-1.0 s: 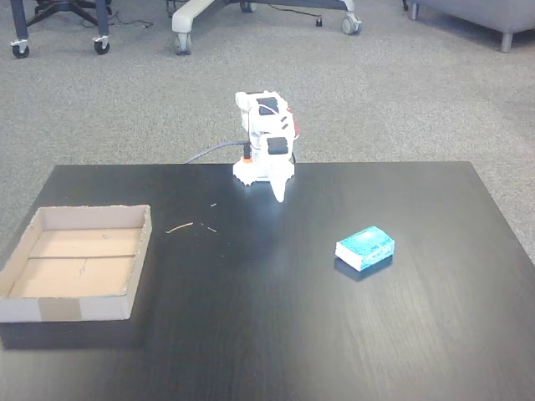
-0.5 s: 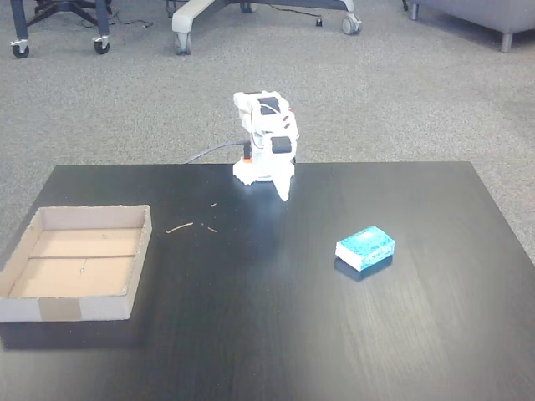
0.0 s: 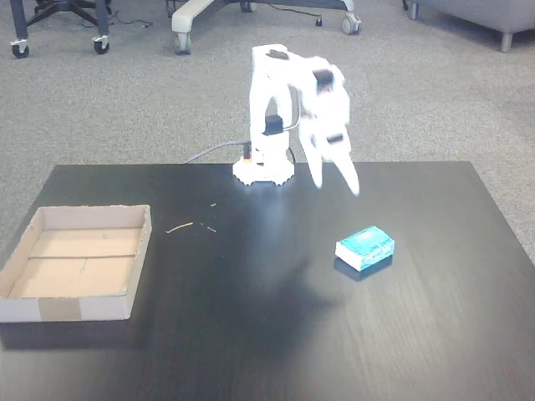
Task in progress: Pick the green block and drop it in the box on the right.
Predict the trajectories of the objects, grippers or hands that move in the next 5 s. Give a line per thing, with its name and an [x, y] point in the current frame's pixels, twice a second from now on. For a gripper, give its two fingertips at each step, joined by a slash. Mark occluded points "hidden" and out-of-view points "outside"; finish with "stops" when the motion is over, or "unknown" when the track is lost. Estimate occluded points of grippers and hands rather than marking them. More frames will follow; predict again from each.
blue-green block: [365, 248] [365, 248] [249, 208] [133, 168] [62, 188] [61, 255] stops
white robot gripper: [319, 187]/[357, 195] [347, 239]/[393, 250] [238, 201]/[273, 213] [129, 164]/[152, 176] [59, 177]/[77, 186] [92, 225]/[108, 229] [191, 211]/[200, 213] [270, 199]/[273, 201] [273, 200]/[275, 201] stops

